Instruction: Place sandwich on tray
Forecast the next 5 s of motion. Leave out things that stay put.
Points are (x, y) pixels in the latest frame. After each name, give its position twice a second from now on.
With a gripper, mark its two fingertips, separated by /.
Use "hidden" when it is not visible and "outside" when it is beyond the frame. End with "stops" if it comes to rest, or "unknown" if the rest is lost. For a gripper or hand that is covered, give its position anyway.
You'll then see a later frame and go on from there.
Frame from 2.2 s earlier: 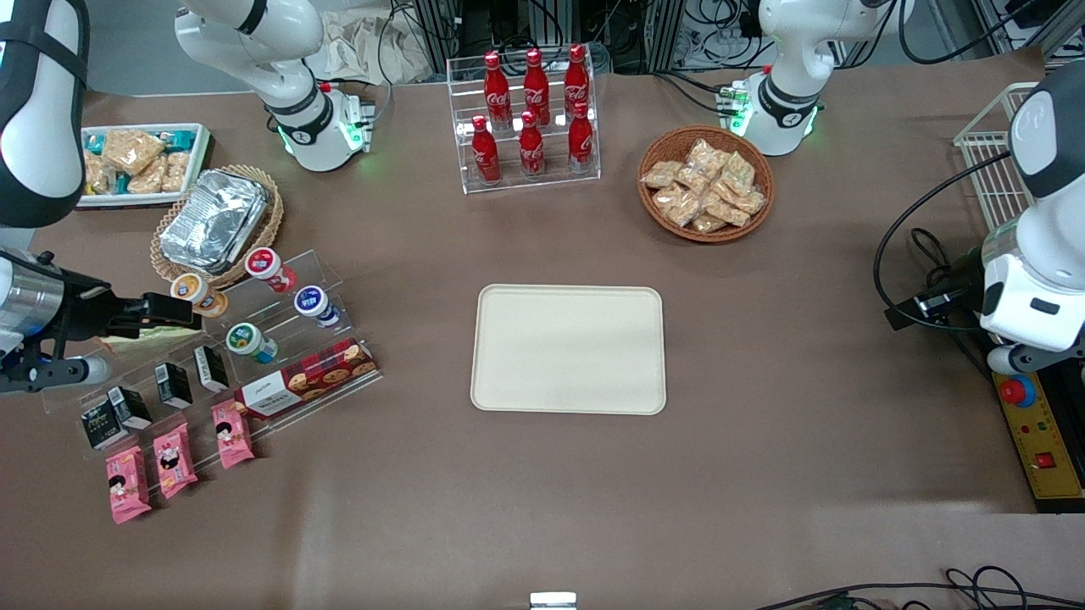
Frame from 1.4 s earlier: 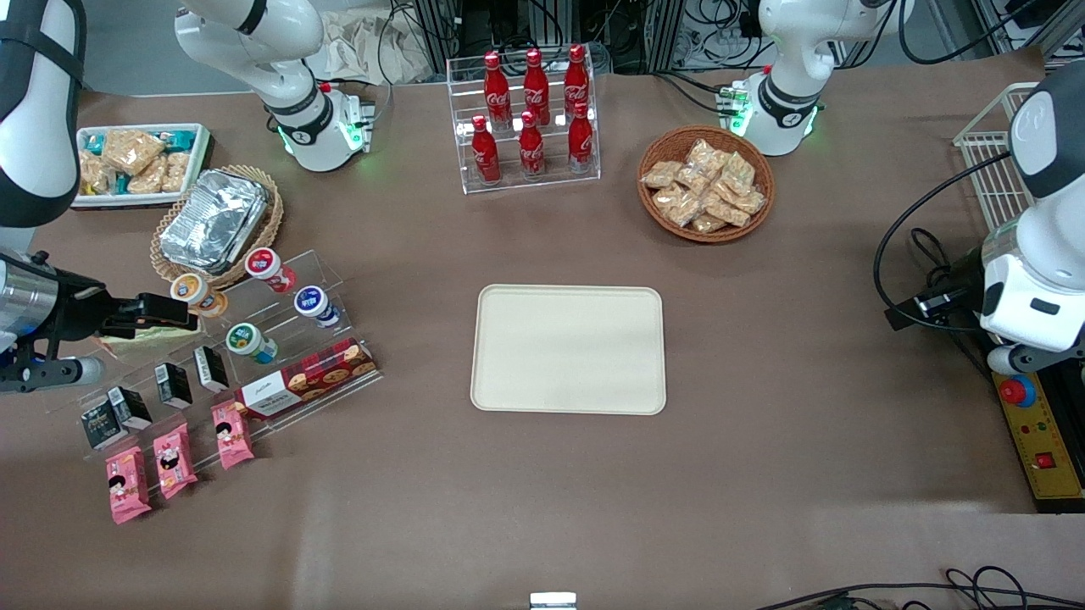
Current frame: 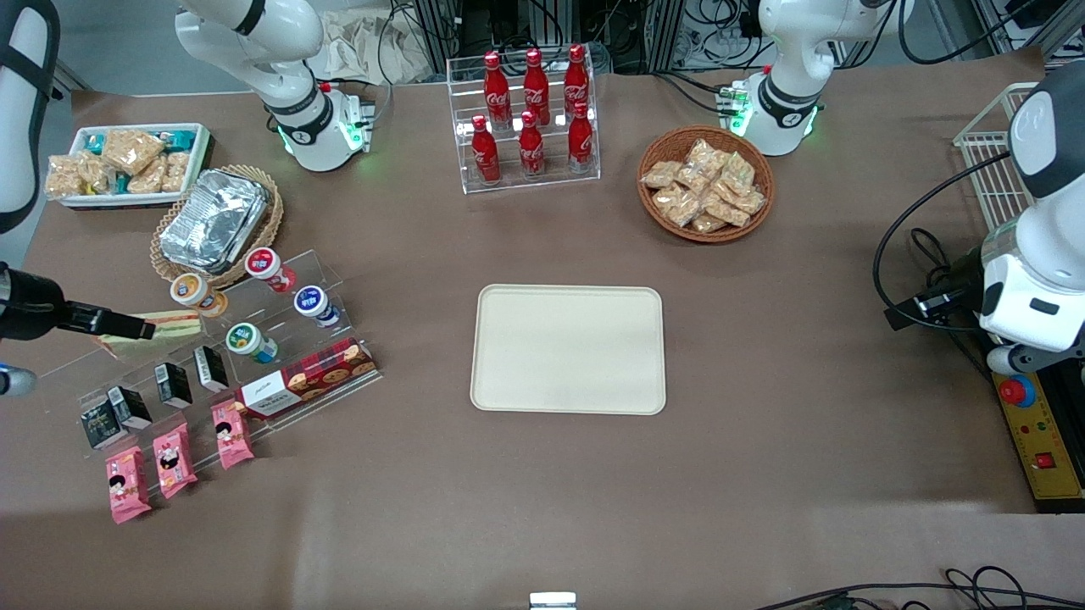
wrapped sandwich: (147, 329) (147, 329) (147, 329) (147, 329) (147, 329) (147, 329) (147, 329) (147, 329) (147, 329) (135, 335) (169, 337)
left gripper: (154, 329)/(132, 319) (97, 330)/(55, 290) (65, 333)/(40, 282) (60, 342)/(46, 286) (99, 351)/(89, 297) (119, 353)/(111, 301) (132, 353)/(124, 302) (137, 350)/(130, 305) (138, 344)/(131, 313) (123, 343)/(114, 324) (155, 341)/(144, 327)

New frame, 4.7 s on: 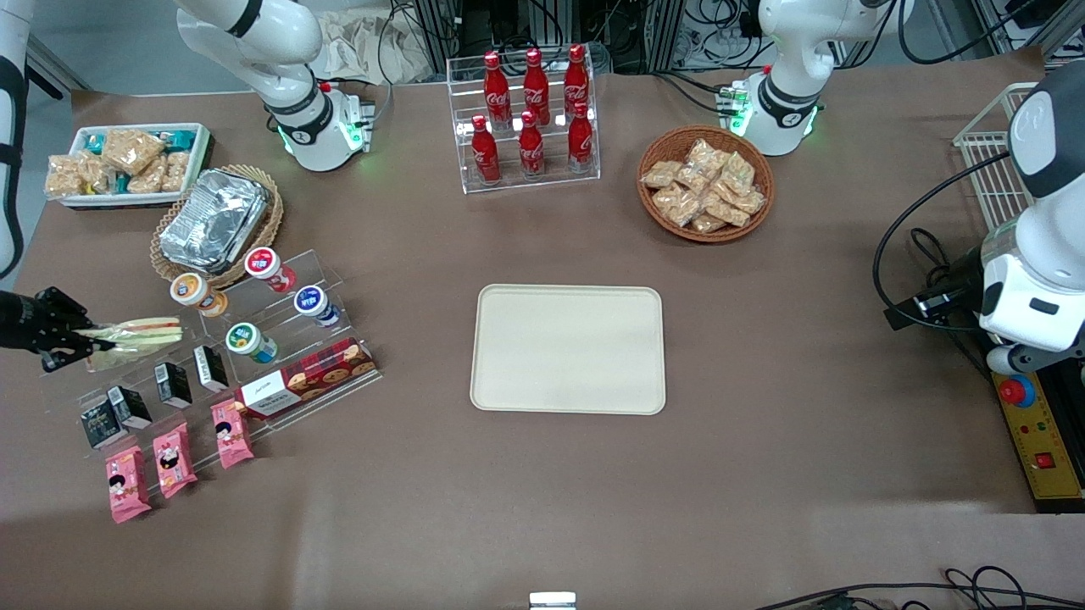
wrapped sandwich: (129, 339) (190, 336) (251, 332) (313, 329) (423, 335) (465, 346) (506, 357) (532, 367) stops
left gripper: (115, 344)/(105, 329) (175, 339)/(165, 326) (234, 335)/(224, 323) (294, 331)/(284, 320) (409, 344)/(417, 332) (452, 355)/(460, 344) (493, 366)/(501, 355) (517, 375)/(527, 365) (525, 384)/(531, 369) (527, 393)/(531, 374) (503, 393)/(503, 376)

